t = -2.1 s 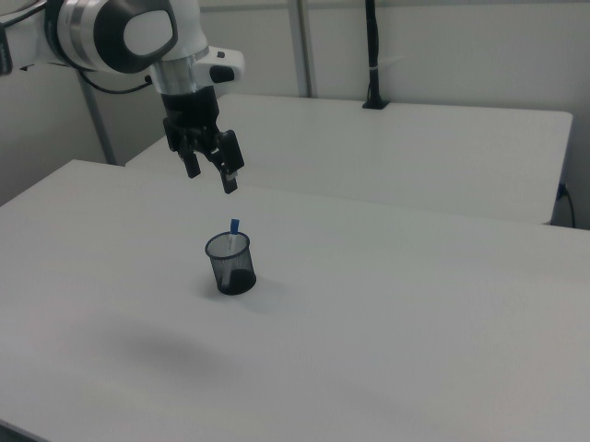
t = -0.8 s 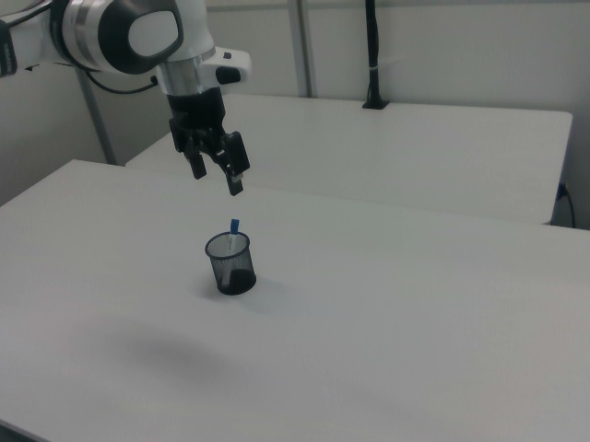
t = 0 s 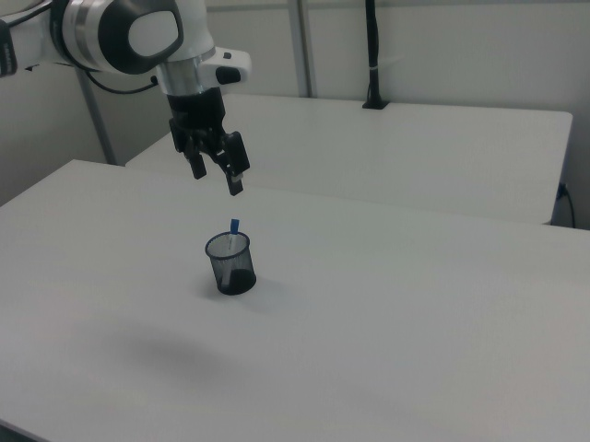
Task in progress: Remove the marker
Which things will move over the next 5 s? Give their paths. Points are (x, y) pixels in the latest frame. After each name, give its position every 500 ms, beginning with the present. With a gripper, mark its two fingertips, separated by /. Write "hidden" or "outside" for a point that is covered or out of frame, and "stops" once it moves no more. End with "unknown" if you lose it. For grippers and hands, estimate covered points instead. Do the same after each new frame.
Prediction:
gripper: (237, 192)/(204, 177) (237, 192)/(204, 178) (234, 195)/(201, 181) (216, 216)/(182, 204) (209, 237)/(175, 226) (232, 232)/(200, 222) (243, 237)/(214, 228) (243, 229)/(226, 223) (247, 233)/(231, 228) (247, 223)/(240, 220) (254, 205)/(248, 203)

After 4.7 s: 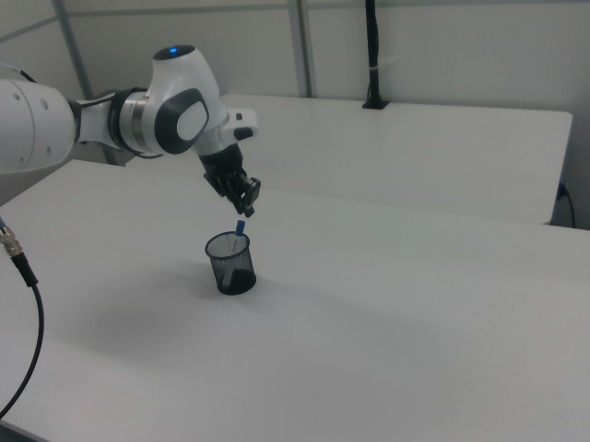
blue and white marker: (233, 254) (233, 254) (232, 253) (232, 248) (232, 236) (232, 224) (232, 211) (195, 232) (155, 259) (145, 286) (147, 300)
gripper: (251, 215)/(243, 212) (250, 213)/(242, 210) (245, 228)/(234, 224) (244, 228)/(238, 226) (244, 212)/(238, 210) (259, 186)/(254, 184) (253, 182)/(248, 179) (217, 209)/(211, 206) (177, 234)/(170, 232) (165, 263)/(159, 261) (164, 286)/(157, 285)

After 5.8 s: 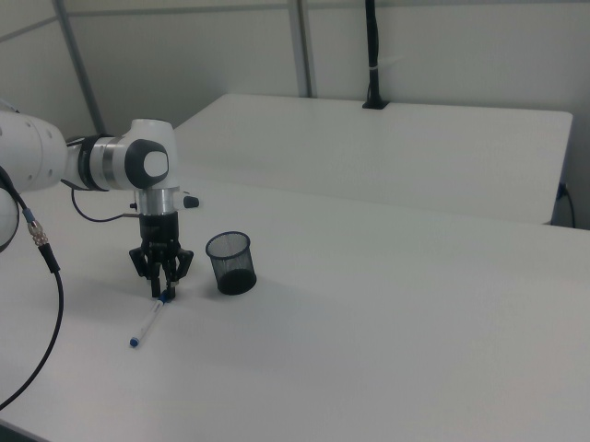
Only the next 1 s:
gripper: (171, 297)/(158, 296) (190, 265)/(156, 262) (214, 210)/(179, 202)

